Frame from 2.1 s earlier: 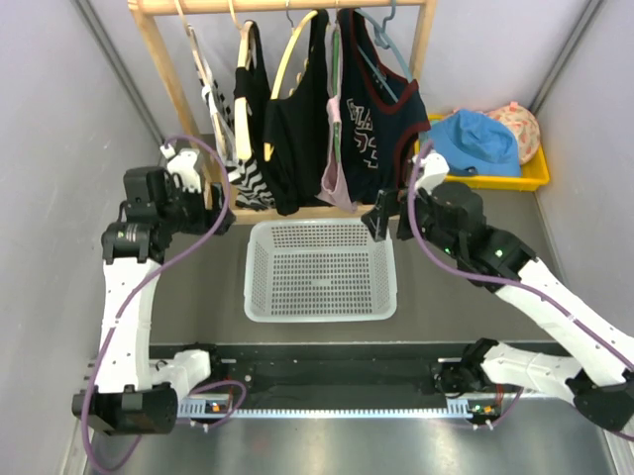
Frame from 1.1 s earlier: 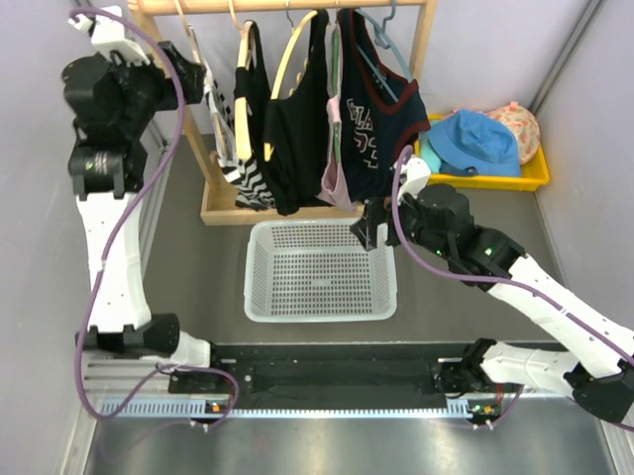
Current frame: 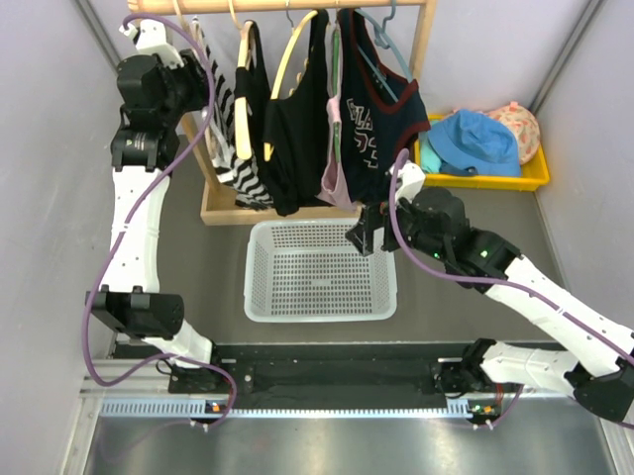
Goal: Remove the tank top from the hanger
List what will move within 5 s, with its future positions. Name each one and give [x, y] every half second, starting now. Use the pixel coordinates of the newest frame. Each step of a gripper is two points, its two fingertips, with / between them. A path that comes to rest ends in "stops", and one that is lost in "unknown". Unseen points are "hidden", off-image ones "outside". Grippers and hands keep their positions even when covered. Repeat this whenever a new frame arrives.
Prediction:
black-and-white striped tank top: [236, 139] [232, 135] [229, 136] [218, 146] [200, 140] [207, 140] [257, 194] [285, 196] [289, 228] [289, 241] [289, 244]
beige plastic hanger: [205, 89] [200, 87] [195, 91] [181, 105] [147, 88] [130, 76] [215, 114] [266, 144] [279, 185] [278, 199] [279, 202]
robot's left gripper: [193, 80]/[211, 77] [198, 83]/[200, 83] [191, 78]/[193, 77] [174, 127]/[177, 127] [138, 108]/[142, 109] [87, 93]/[93, 96] [178, 142]/[181, 145] [218, 154]/[220, 157] [235, 206]/[237, 209] [239, 211]/[241, 214] [240, 212]/[242, 214]
robot's right gripper: [347, 234]/[377, 222] [349, 234]/[379, 221] [351, 237]/[380, 225] [356, 236]/[385, 224] [357, 237]/[386, 225] [357, 237]/[386, 225] [360, 236]/[389, 224] [369, 230]/[399, 217] [371, 202]/[402, 182] [346, 196]/[372, 175] [331, 187]/[350, 172]

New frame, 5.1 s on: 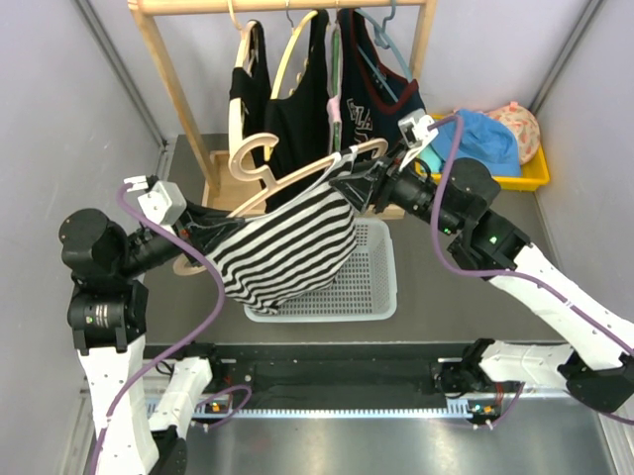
black-and-white striped tank top: [289, 244] [296, 240] [299, 242] [294, 258] [292, 270] [292, 273] [292, 275] [292, 277] [286, 277] stops
beige plastic hanger: [279, 202] [281, 201] [281, 203] [277, 214] [284, 230] [287, 233] [287, 237] [285, 239] [281, 237] [277, 239] [274, 239]
robot's left gripper: [240, 212]/[242, 215] [241, 212]/[242, 215] [243, 213]/[244, 216] [242, 223]/[243, 226] [246, 234]/[247, 237] [251, 235]/[252, 238] [252, 241]/[253, 244] [250, 229]/[254, 248] [255, 216]/[259, 237] [259, 215]/[261, 232] [262, 221]/[263, 237]
robot's right gripper: [331, 181]/[342, 171] [355, 174]/[355, 174] [407, 156]/[407, 156] [402, 162]/[418, 161] [384, 208]/[401, 183] [375, 231]/[384, 199] [361, 230]/[366, 204] [354, 233]/[354, 232] [348, 235]/[348, 234] [342, 239]/[342, 238] [339, 234]/[339, 234]

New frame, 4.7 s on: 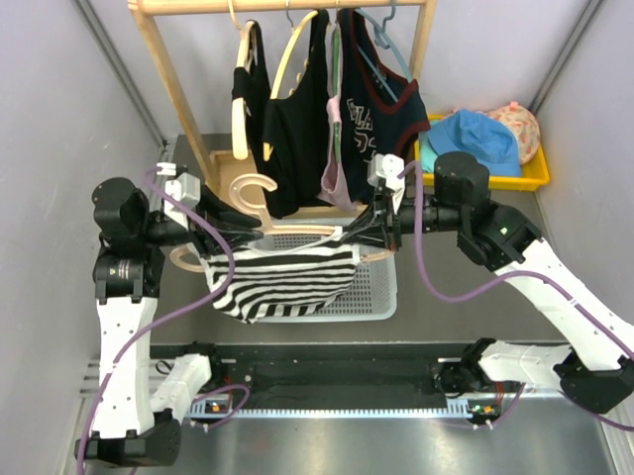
black-and-white striped tank top: [282, 277] [281, 276] [286, 270] [285, 267] [285, 268] [285, 268] [285, 267] [285, 267] [285, 269] [301, 260] [298, 270]
beige plastic hanger: [275, 240] [274, 238] [273, 229] stops
robot's left gripper: [261, 223]/[262, 233] [261, 218]/[263, 236] [262, 227]/[262, 229] [260, 218]/[260, 220] [260, 219]/[260, 220] [260, 220]/[260, 221] [259, 220]/[260, 222] stops
robot's right gripper: [341, 238]/[341, 237] [340, 236]/[340, 235] [335, 222]/[343, 191] [370, 224]/[391, 195] [355, 211]/[367, 194] [379, 232]/[397, 206] [348, 248]/[360, 224] [339, 236]/[346, 222] [340, 218]/[340, 218] [393, 192]/[393, 192] [381, 223]/[381, 223]

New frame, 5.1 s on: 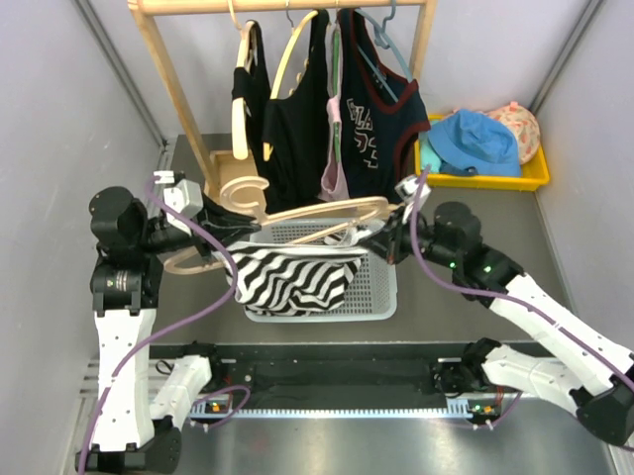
black-and-white striped tank top: [295, 275] [287, 269] [279, 263] [273, 273] [272, 279] [276, 283] [279, 287] stops
beige plastic hanger: [273, 229] [272, 201] [271, 174] [281, 177] [292, 199] [298, 222] [300, 236] [335, 228] [369, 220] [401, 207] [402, 208]
robot's left gripper: [259, 221]/[259, 222] [259, 177]/[259, 178] [253, 155]/[254, 156] [256, 166]/[256, 167] [271, 198]/[271, 199] [281, 218]/[281, 220] [280, 229]/[280, 230] [277, 218]/[279, 243] [246, 206]/[268, 245] [241, 256]/[264, 282] [244, 277]/[256, 294]
robot's right gripper: [361, 242]/[361, 242] [339, 230]/[364, 211] [288, 217]/[319, 192] [306, 284]/[331, 258] [353, 226]/[383, 183] [317, 240]/[327, 189] [332, 227]/[333, 210] [327, 231]/[327, 231] [397, 230]/[397, 230] [436, 223]/[436, 223] [436, 226]/[436, 226]

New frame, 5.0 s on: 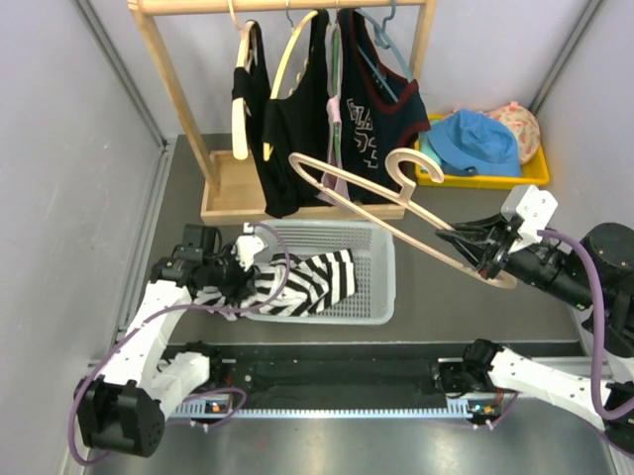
black-and-white striped tank top: [280, 287] [282, 282] [283, 266] [299, 267] [317, 306] [315, 321] [314, 321] [312, 320] [309, 310] [311, 288] [315, 271]
beige plastic hanger: [402, 208] [403, 209] [404, 210] [415, 205] [427, 201] [425, 201] [423, 200] [423, 200] [423, 200] [422, 199] [416, 198]
white perforated plastic basket: [319, 272] [322, 297] [324, 320] [324, 320] [324, 320] [324, 320] [324, 320] [322, 318] [318, 307] [320, 280] [322, 260]
robot's left gripper: [245, 279]/[254, 291] [250, 270]/[254, 276] [252, 230]/[255, 234] [295, 237]/[296, 242] [286, 270]/[292, 302] [272, 243]/[284, 278] [266, 241]/[281, 273] [270, 263]/[273, 266] [256, 260]/[260, 263] [252, 262]/[257, 263] [249, 273]/[254, 272]
robot's right gripper: [436, 226]/[436, 226] [435, 227]/[435, 227] [439, 227]/[440, 227] [451, 222]/[451, 222] [458, 220]/[459, 220] [457, 219]/[458, 219] [456, 220]/[456, 220] [456, 220]/[457, 220] [457, 220]/[457, 220] [456, 221]/[456, 221] [449, 216]/[449, 215]

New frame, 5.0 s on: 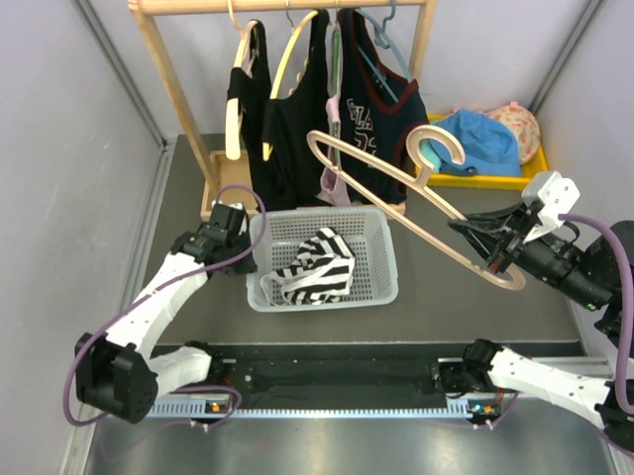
beige plastic hanger: [416, 198] [414, 198] [396, 214] [368, 267] [356, 286] [356, 280] [342, 241] [293, 205] [232, 172] [182, 141] [209, 121]
robot's left gripper: [249, 271]/[254, 270] [240, 283]/[272, 277] [263, 258]/[285, 279] [261, 265]/[271, 316] [281, 261]/[281, 307] [281, 286]/[281, 289] [278, 270]/[278, 272] [193, 199]/[195, 201] [133, 195]/[136, 196] [170, 202]/[173, 203] [199, 151]/[202, 152]
robot's right gripper: [449, 216]/[449, 216] [446, 215]/[446, 215] [426, 228]/[426, 228] [398, 278]/[398, 278] [381, 280]/[381, 279] [381, 272]/[381, 272] [386, 239]/[403, 205] [445, 196]/[480, 171] [436, 193]/[471, 168] [438, 189]/[473, 165] [454, 193]/[489, 169]

